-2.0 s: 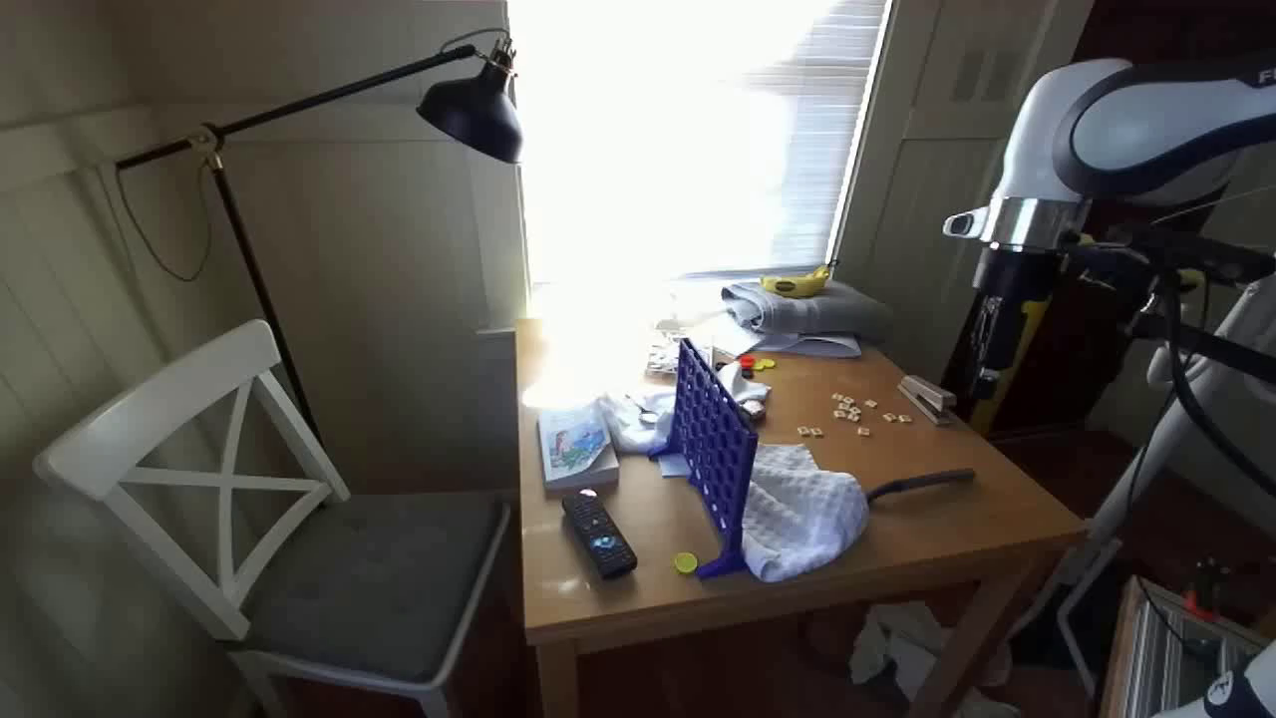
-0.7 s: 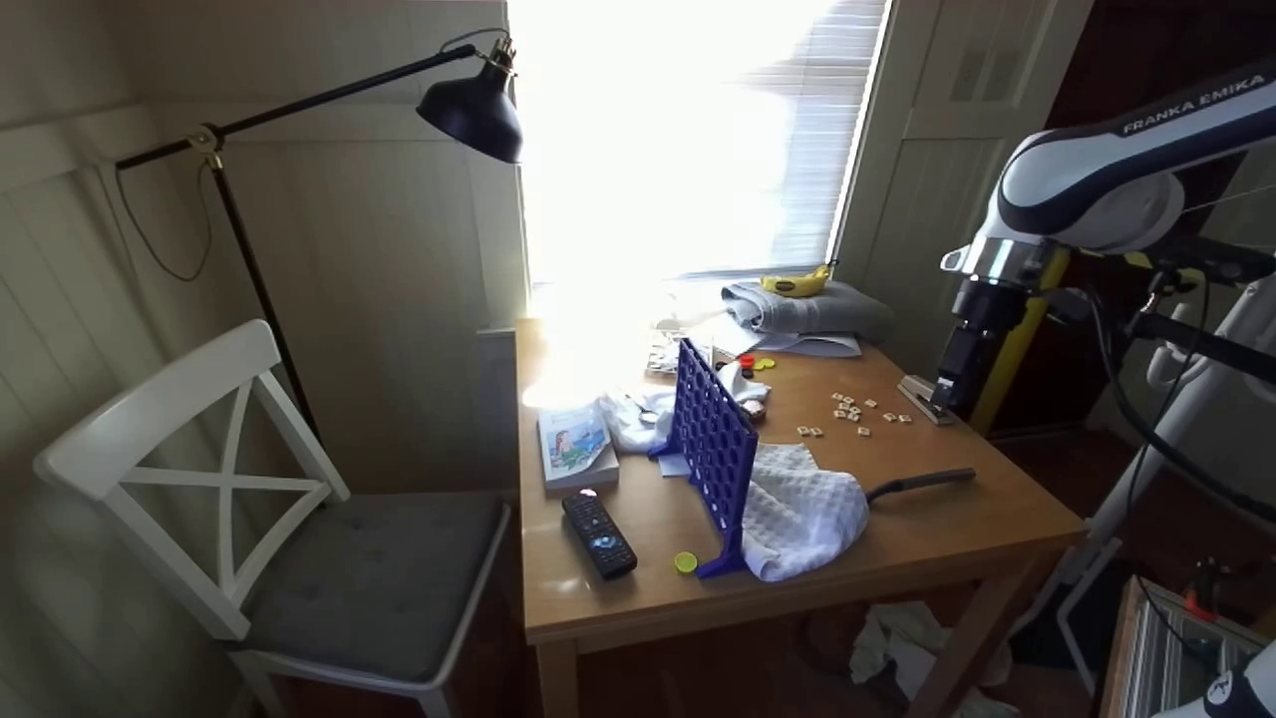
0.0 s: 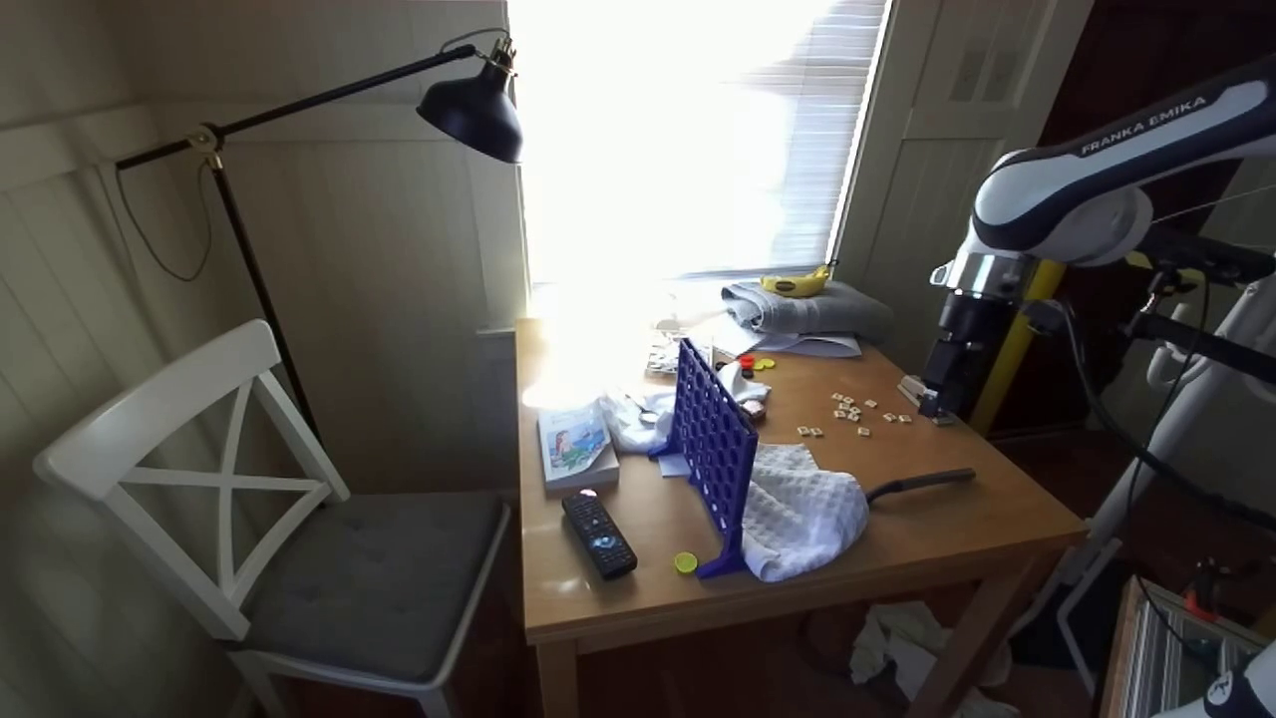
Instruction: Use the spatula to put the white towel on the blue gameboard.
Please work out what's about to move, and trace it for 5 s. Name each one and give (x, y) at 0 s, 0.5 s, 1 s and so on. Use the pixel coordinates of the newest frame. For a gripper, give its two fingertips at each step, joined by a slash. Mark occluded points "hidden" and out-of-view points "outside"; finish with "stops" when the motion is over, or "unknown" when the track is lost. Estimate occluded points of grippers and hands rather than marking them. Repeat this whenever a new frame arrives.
gripper: (949, 410)/(928, 416) (947, 438)/(913, 448) (996, 452)/(975, 474) (1002, 448)/(990, 476) (1013, 479)/(1029, 521) (999, 462)/(1033, 506) (982, 457)/(1016, 500) (950, 445)/(977, 487) (924, 443)/(960, 482) (921, 443)/(959, 481) (893, 454)/(928, 493)

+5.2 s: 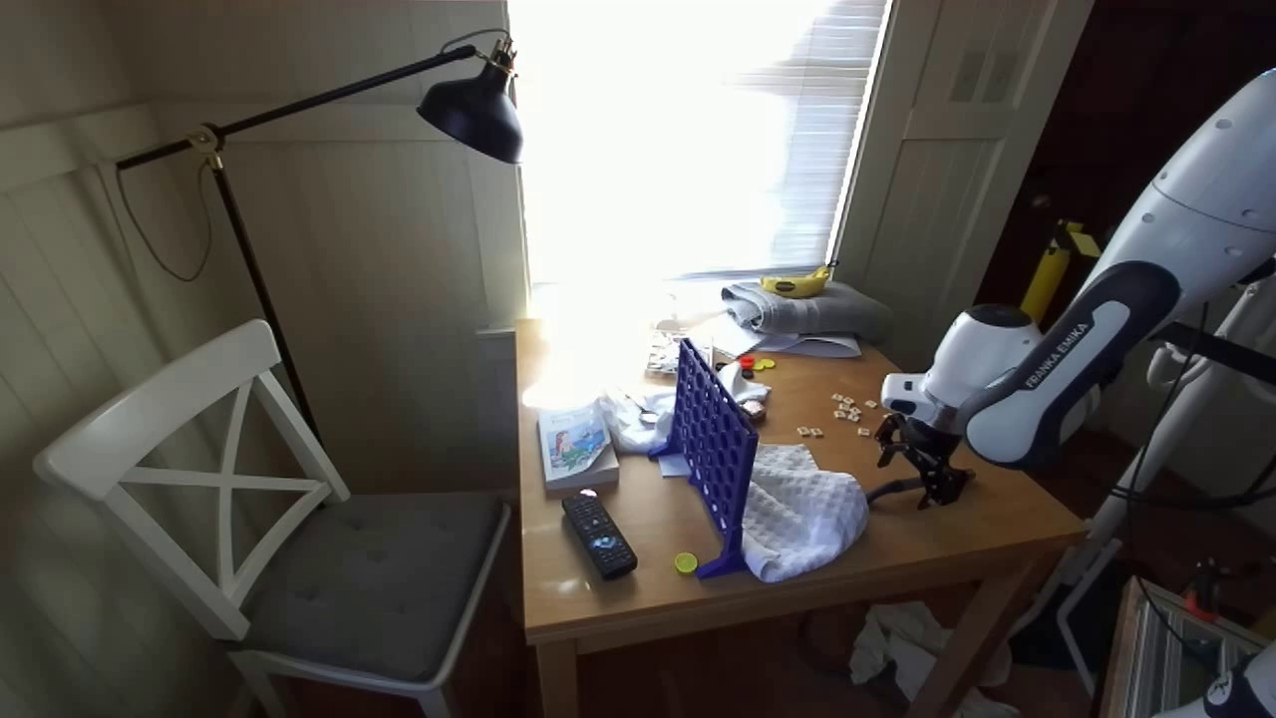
dark grey spatula: (881, 497) (881, 497) (882, 497) (883, 498) (901, 496) (934, 490) (968, 485) (972, 479) (935, 474) (889, 469) (853, 470)
gripper: (883, 467)/(920, 505) (884, 463)/(921, 499) (887, 470)/(925, 504) (894, 484)/(914, 501) (905, 485)/(914, 493) (944, 473)/(954, 481) (993, 474)/(1004, 480) (996, 462)/(1003, 470) (955, 467)/(961, 476) (905, 456)/(911, 465) (863, 469)/(870, 477)

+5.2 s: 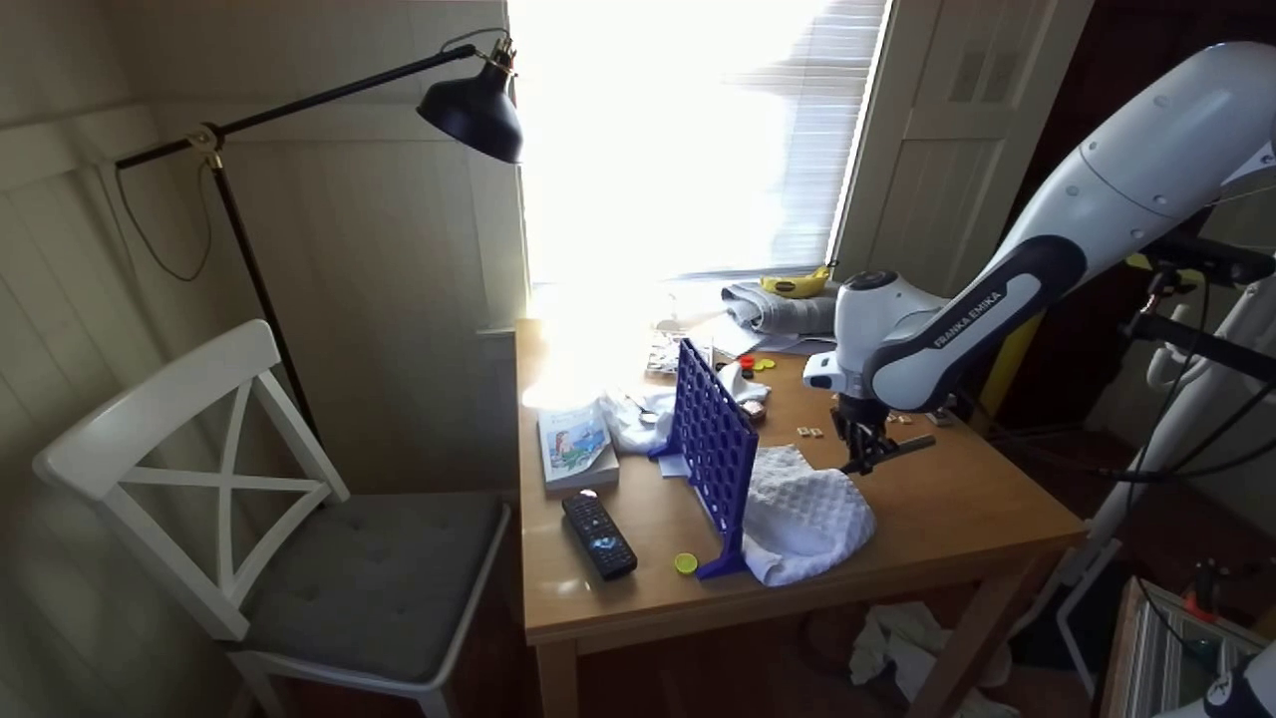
dark grey spatula: (839, 471) (845, 432) (865, 368) (887, 293) (891, 277) (858, 259) (813, 235) (771, 243) (777, 276) (802, 312) (823, 339)
white textured towel: (801, 517) (792, 494) (811, 412) (826, 334) (829, 319) (794, 296) (745, 264) (706, 275) (706, 312) (728, 343) (748, 371)
gripper: (856, 464)/(865, 471) (862, 427)/(872, 435) (893, 364)/(903, 373) (928, 283)/(938, 294) (935, 272)/(944, 283) (902, 270)/(910, 281) (852, 234)/(859, 243) (806, 247)/(813, 255) (809, 276)/(816, 284) (841, 312)/(849, 319) (863, 339)/(872, 346)

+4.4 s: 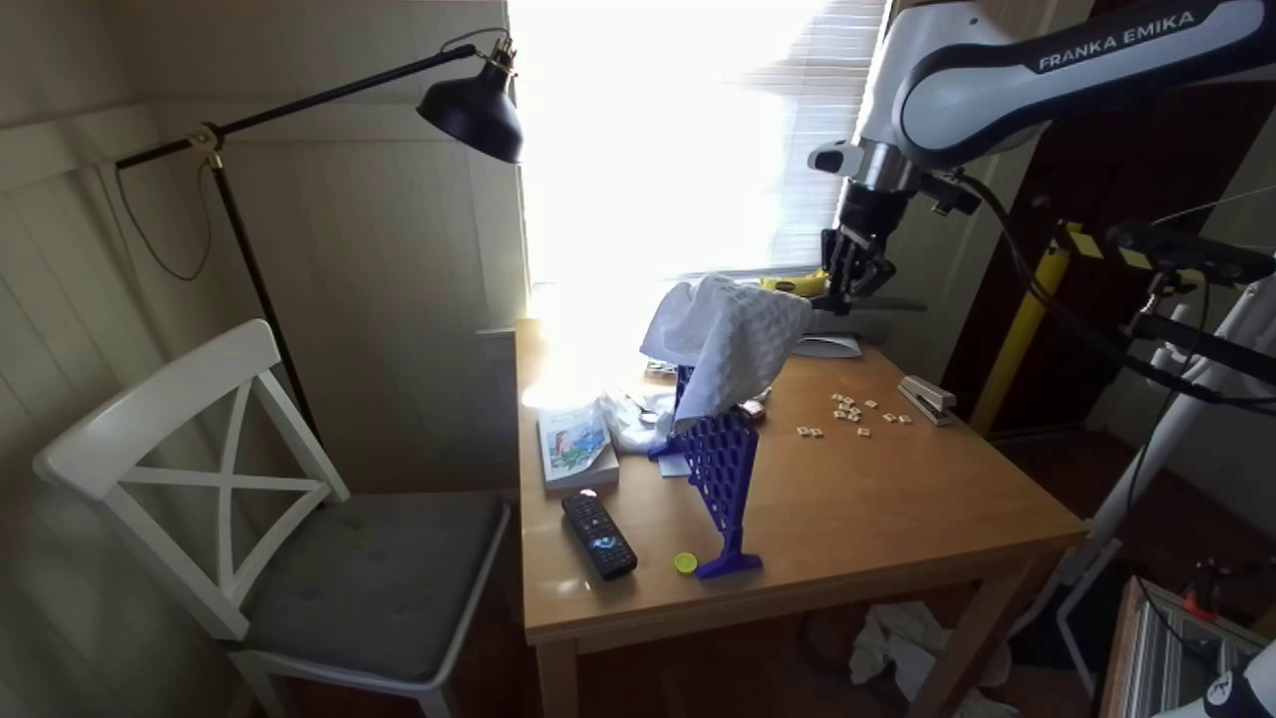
dark grey spatula: (797, 307) (819, 334) (801, 293) (773, 235) (761, 261) (773, 296) (806, 318) (852, 332) (883, 320) (864, 290) (822, 273)
white textured towel: (724, 337) (744, 365) (726, 325) (699, 267) (694, 295) (704, 335) (727, 356) (756, 372) (786, 367) (789, 344) (768, 338)
gripper: (833, 305)/(841, 313) (862, 333)/(871, 340) (848, 313)/(856, 320) (811, 228)/(818, 237) (798, 258)/(806, 267) (804, 297)/(812, 305) (839, 315)/(847, 322) (885, 326)/(894, 333) (922, 304)/(931, 311) (917, 263)/(927, 270) (824, 247)/(835, 255)

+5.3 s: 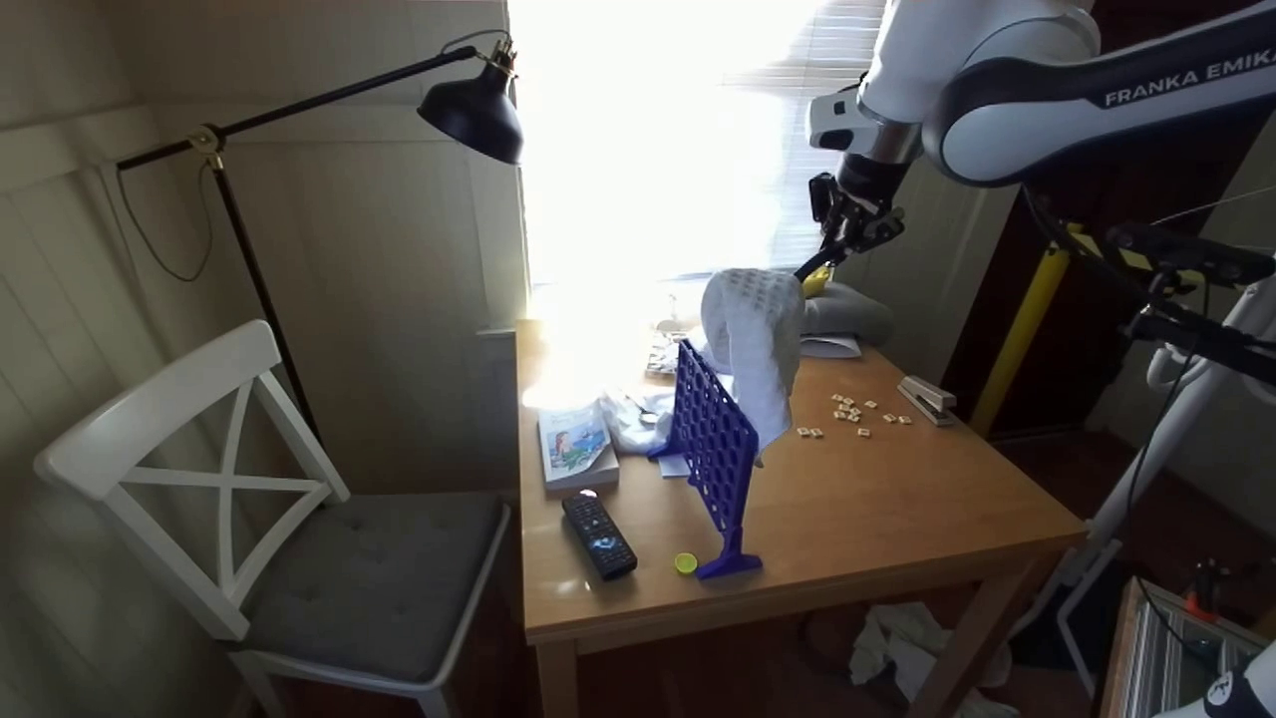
dark grey spatula: (801, 273) (789, 274) (772, 267) (772, 267) (771, 267) (770, 264) (774, 264) (809, 286) (825, 299) (827, 310) (822, 315)
white textured towel: (754, 345) (737, 338) (697, 327) (696, 327) (695, 327) (689, 325) (688, 327) (720, 359) (731, 369) (733, 379) (732, 384)
gripper: (826, 249)/(837, 257) (815, 252)/(826, 260) (800, 249)/(810, 258) (800, 249)/(810, 258) (800, 249)/(810, 258) (786, 239)/(795, 248) (802, 255)/(811, 264) (838, 271)/(847, 279) (851, 281)/(862, 288) (859, 286)/(870, 293) (840, 288)/(851, 295)

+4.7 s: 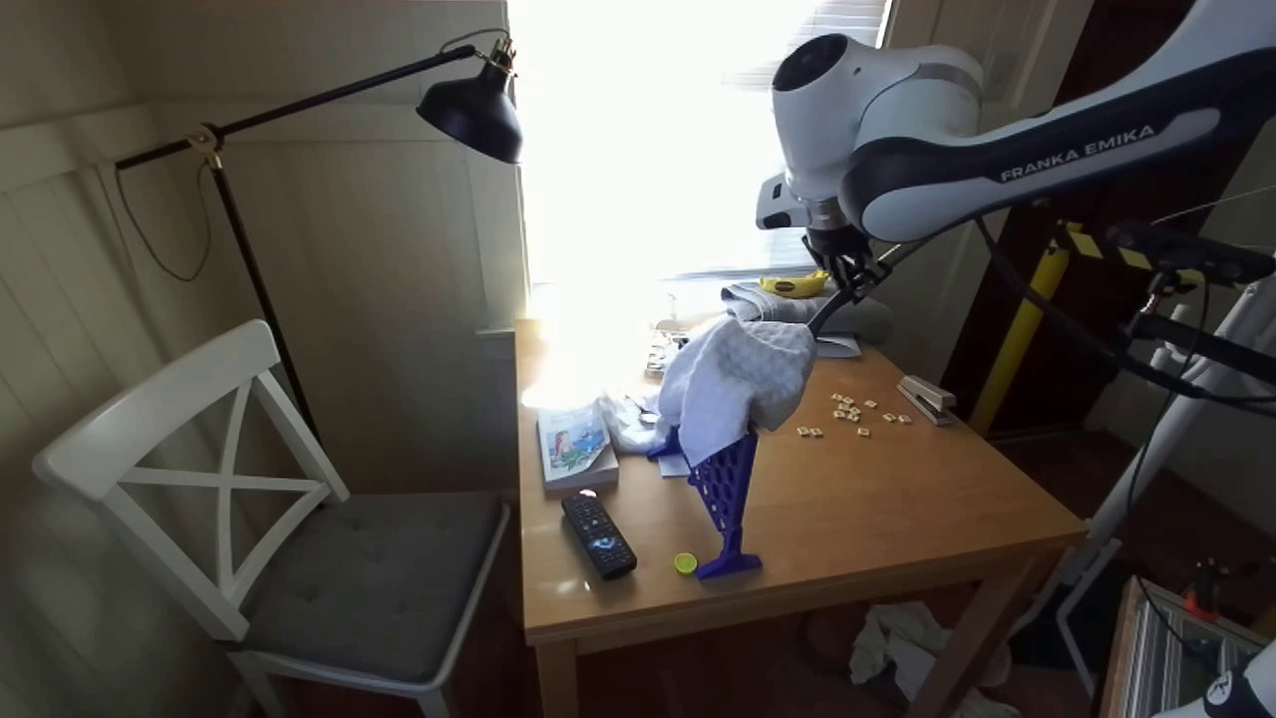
dark grey spatula: (823, 313) (822, 317) (840, 308) (873, 285) (894, 279) (908, 282) (891, 316) (874, 350) (856, 389) (840, 425) (826, 427)
gripper: (846, 289)/(857, 296) (846, 289)/(858, 296) (853, 286)/(865, 292) (880, 259)/(892, 265) (915, 231)/(928, 236) (917, 267)/(928, 272) (882, 324)/(889, 331) (876, 330)/(883, 337) (872, 377)/(880, 383) (859, 420)/(868, 424) (838, 412)/(846, 417)

